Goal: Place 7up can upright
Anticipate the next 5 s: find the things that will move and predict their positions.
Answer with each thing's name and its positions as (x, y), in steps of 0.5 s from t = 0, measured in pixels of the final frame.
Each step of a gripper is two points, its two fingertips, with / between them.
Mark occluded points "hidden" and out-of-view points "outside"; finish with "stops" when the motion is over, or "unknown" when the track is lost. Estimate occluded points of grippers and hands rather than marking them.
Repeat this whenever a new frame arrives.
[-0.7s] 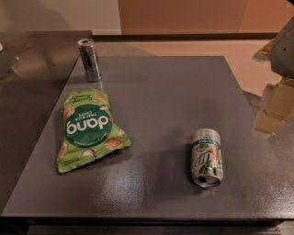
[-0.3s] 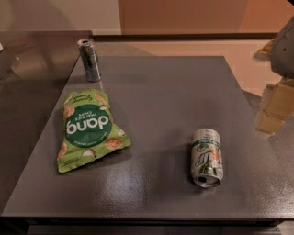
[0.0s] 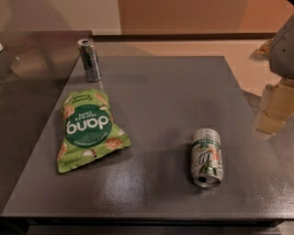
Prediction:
robot gripper: (249, 57)/(261, 137) (233, 66)/(264, 147) (214, 78)/(266, 161) (198, 92)/(267, 175) (189, 106)/(271, 184) (178, 123)/(268, 185) (169, 139)/(261, 187) (162, 149)/(253, 185) (158, 150)/(246, 177) (162, 153)/(242, 173) (181, 160)/(224, 170)

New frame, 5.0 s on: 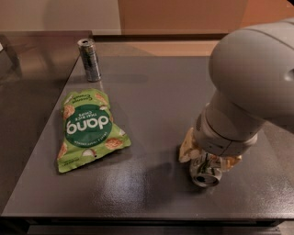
silver and green 7up can: (206, 158) (205, 156) (201, 147) (196, 134) (194, 119) (201, 113) (210, 115) (216, 120) (215, 122) (213, 122) (213, 124)
robot gripper: (181, 160)/(224, 170) (183, 160)/(221, 167) (180, 148)/(216, 161) (175, 130)/(210, 150) (175, 110)/(204, 136) (186, 100)/(203, 128) (199, 99)/(205, 126) (209, 102)/(210, 128) (212, 104)/(212, 129) (212, 104)/(211, 128) (214, 106)/(213, 131)

